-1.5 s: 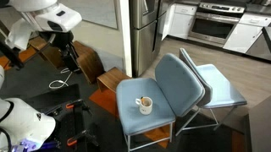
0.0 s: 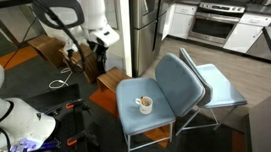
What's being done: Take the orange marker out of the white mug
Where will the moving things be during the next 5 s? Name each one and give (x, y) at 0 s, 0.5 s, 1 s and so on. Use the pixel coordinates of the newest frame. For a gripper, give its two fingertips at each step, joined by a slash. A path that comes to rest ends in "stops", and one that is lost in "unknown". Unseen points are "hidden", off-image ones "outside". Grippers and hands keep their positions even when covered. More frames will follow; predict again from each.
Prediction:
orange marker: (144, 103) (144, 103) (144, 103) (144, 103) (144, 103) (144, 103) (144, 103) (144, 103) (143, 102) (143, 98) (143, 93)
gripper: (105, 73)/(105, 60) (129, 78)/(131, 67) (139, 84)/(142, 74) (140, 95)/(143, 85) (143, 97)/(146, 91) (144, 102)/(148, 96) (142, 102)/(145, 97) (142, 102)/(145, 98) (142, 101)/(144, 98) (143, 100)/(144, 98) (144, 95)/(145, 93)

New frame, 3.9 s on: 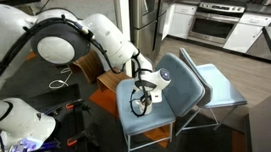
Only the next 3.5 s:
orange marker: (144, 103) (143, 99) (143, 94) (142, 90) (142, 85) stops
gripper: (142, 101)/(144, 98) (142, 100)/(144, 98) (144, 97)/(145, 95) (140, 86)/(141, 85) (138, 81)/(139, 79) (143, 80)/(144, 78) (144, 79)/(147, 73) (146, 75)/(150, 67)

